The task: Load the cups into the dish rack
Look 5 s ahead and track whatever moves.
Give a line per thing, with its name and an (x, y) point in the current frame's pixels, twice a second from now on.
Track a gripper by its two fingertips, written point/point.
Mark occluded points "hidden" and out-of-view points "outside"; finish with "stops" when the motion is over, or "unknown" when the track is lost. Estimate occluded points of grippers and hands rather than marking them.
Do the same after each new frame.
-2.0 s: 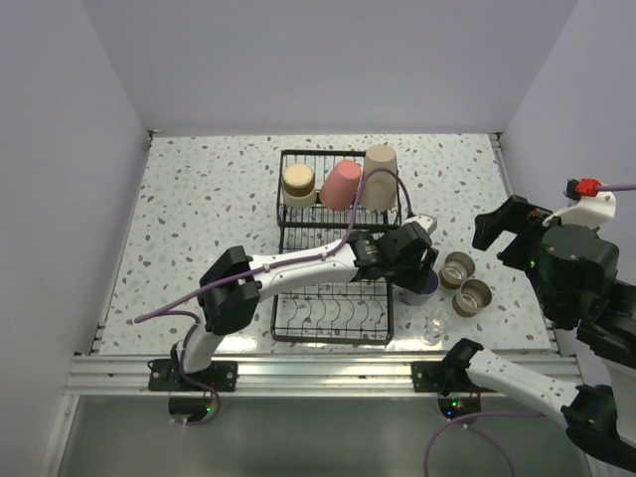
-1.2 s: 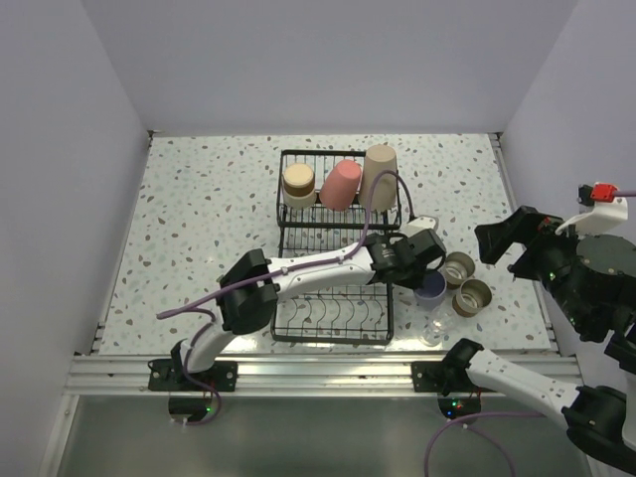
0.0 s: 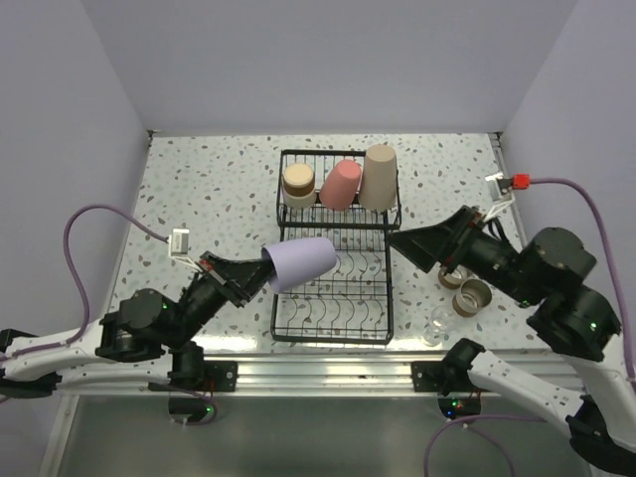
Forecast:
lavender plastic cup: (299, 263) (292, 257) (303, 252) (312, 246) (312, 239) (331, 239) (359, 240) (373, 251) (341, 279) (314, 279) hidden
robot's left gripper: (280, 259)/(280, 259) (276, 250)/(276, 250) (287, 246)/(287, 246) (294, 240)/(294, 240) (298, 234)/(298, 234) (314, 241)/(320, 245) (299, 260)/(317, 261) (275, 275)/(297, 273) (279, 266)/(303, 266) (262, 253)/(285, 251) (252, 249)/(276, 247)
robot's right gripper: (385, 233)/(401, 230) (351, 217)/(356, 219) (341, 207)/(342, 210) (335, 221)/(335, 222) (335, 223)/(335, 224) (347, 230)/(349, 229) (376, 224)/(387, 221) (381, 238)/(402, 232) (332, 273)/(355, 261) (303, 270)/(326, 256) (290, 268)/(313, 256)

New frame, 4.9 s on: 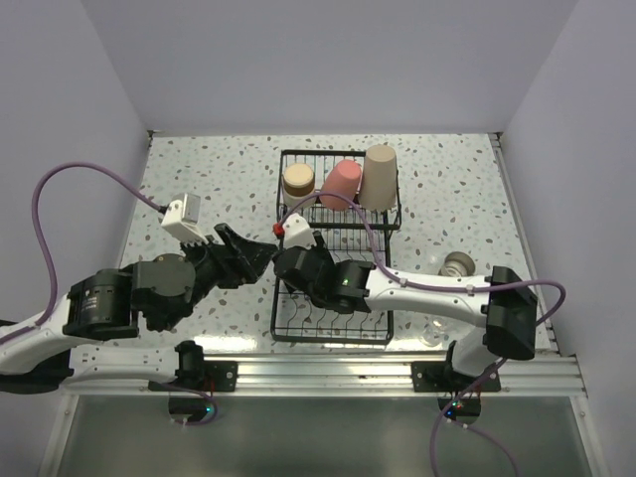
cream cup with brown band: (456, 269) (456, 269) (456, 269) (456, 269) (456, 269) (456, 269) (456, 269) (456, 269) (456, 269) (457, 267) (459, 247)
robot's left gripper: (253, 248)/(276, 246) (250, 250)/(275, 248) (251, 251)/(276, 249) (256, 252)/(281, 251) (255, 253)/(280, 252) (273, 262)/(298, 263) (274, 266)/(298, 266) (279, 272)/(304, 274) (288, 275)/(315, 278) (294, 276)/(324, 281) (302, 267)/(334, 273)
robot's right gripper: (291, 268)/(313, 256) (285, 270)/(308, 259) (282, 275)/(305, 265) (278, 276)/(312, 261) (297, 265)/(335, 250) (404, 247)/(445, 248) (428, 249)/(463, 260) (429, 253)/(458, 262) (437, 260)/(455, 267) (445, 263)/(446, 264) (450, 236)/(451, 236)

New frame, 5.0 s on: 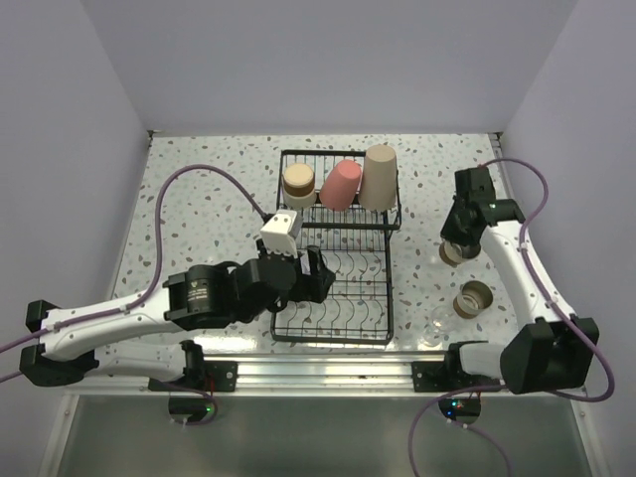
cream cup with brown band: (459, 249) (454, 198) (398, 187) (377, 187) (366, 194) (355, 200) (358, 208) (360, 211) (352, 213) (347, 232) (357, 277)
robot's left gripper: (301, 268)/(333, 274) (310, 252)/(343, 259) (288, 227)/(319, 234) (306, 216)/(335, 226) (311, 210)/(329, 228) (326, 203)/(346, 225) (335, 195)/(353, 217) (342, 197)/(355, 213) (338, 202)/(354, 215) (322, 212)/(343, 221) (344, 266)/(370, 278)
robot's right gripper: (450, 239)/(451, 240) (455, 192)/(456, 192) (415, 183)/(415, 184) (403, 180)/(402, 181) (386, 193)/(385, 194) (379, 196)/(379, 196) (384, 204)/(383, 204) (383, 205)/(382, 205) (384, 211)/(372, 221) (396, 253)/(418, 259) (408, 272)/(436, 278)

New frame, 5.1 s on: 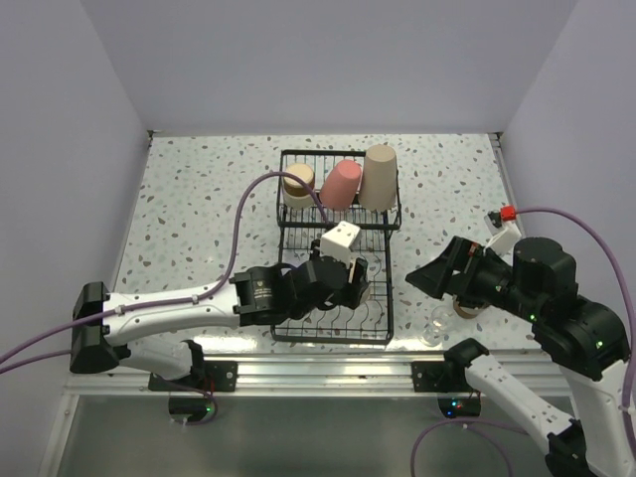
cream cup with brown band: (353, 285) hidden (330, 282) stops
robot's left gripper: (340, 271)/(365, 283) (328, 281)/(351, 292) (323, 271)/(347, 279) (318, 270)/(342, 277) (316, 270)/(345, 279) (317, 267)/(351, 277) (317, 256)/(355, 265) (295, 259)/(333, 266) (285, 261)/(322, 267) (287, 264)/(325, 271) (287, 265)/(324, 272)
robot's right gripper: (408, 275)/(437, 281) (405, 280)/(435, 287) (401, 277)/(431, 285) (394, 274)/(423, 282) (393, 275)/(423, 283) (398, 279)/(427, 286) (398, 280)/(434, 285) (428, 265)/(465, 274) (441, 270)/(473, 279) (441, 274)/(463, 283) (449, 265)/(471, 276)

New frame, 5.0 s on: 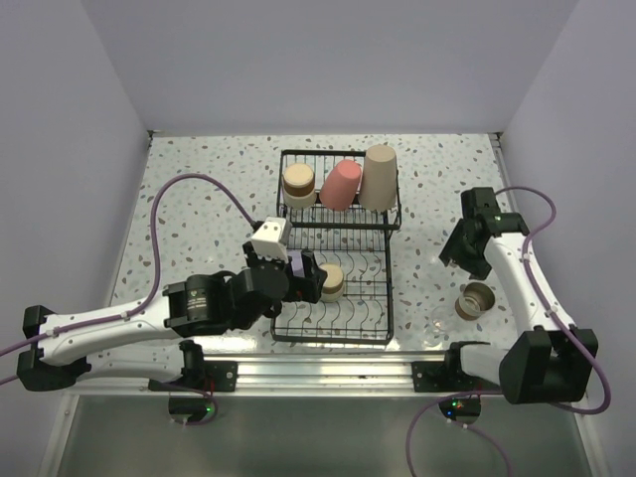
cream cup with brown patch: (475, 301) (475, 301) (470, 303) (457, 292) (441, 276) (425, 260) (422, 231) (431, 220) (428, 226) (426, 226) (423, 223)
robot's left gripper: (287, 265)/(324, 272) (286, 266)/(324, 273) (283, 269)/(320, 275) (295, 268)/(332, 276) (317, 263)/(354, 273) (332, 262)/(368, 271) (339, 236)/(355, 250) (366, 228)/(376, 251) (396, 206)/(410, 234) (406, 196)/(422, 216) (406, 195)/(421, 214)
robot's right gripper: (449, 265)/(471, 277) (450, 278)/(469, 292) (450, 298)/(457, 304) (451, 285)/(454, 287) (435, 264)/(438, 266) (422, 254)/(423, 257) (422, 228)/(421, 229) (437, 223)/(435, 223) (431, 230)/(429, 230) (426, 226)/(424, 226) (426, 225)/(416, 226)

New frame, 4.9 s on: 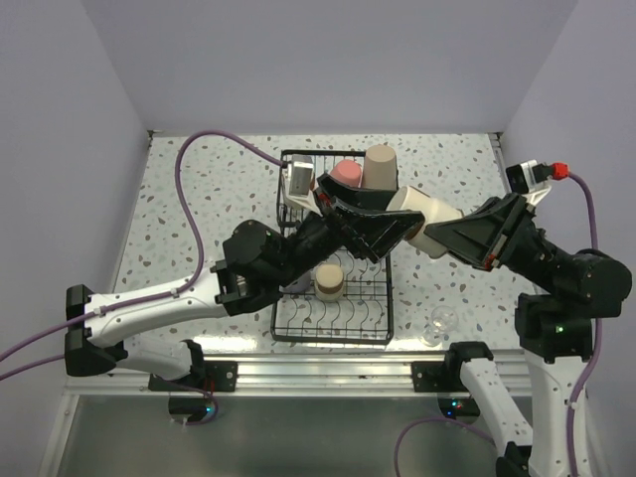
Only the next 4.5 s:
cream cup with brown patch: (424, 222) (401, 223) (377, 219) (381, 241) (379, 275) (372, 289) hidden hidden hidden hidden
robot's left gripper: (406, 194)/(421, 213) (385, 197)/(403, 213) (348, 193)/(370, 206) (364, 219)/(393, 232) (367, 249)/(394, 265) (365, 266)/(389, 282) (362, 264)/(386, 279) (360, 261)/(384, 275) (359, 261)/(383, 274) (353, 261)/(386, 277)
robot's right gripper: (425, 225)/(420, 225) (418, 238)/(411, 241) (445, 214)/(474, 213) (451, 241)/(492, 254) (430, 280)/(465, 295) (428, 282)/(463, 295) (426, 285)/(462, 297) (424, 285)/(460, 297) stops

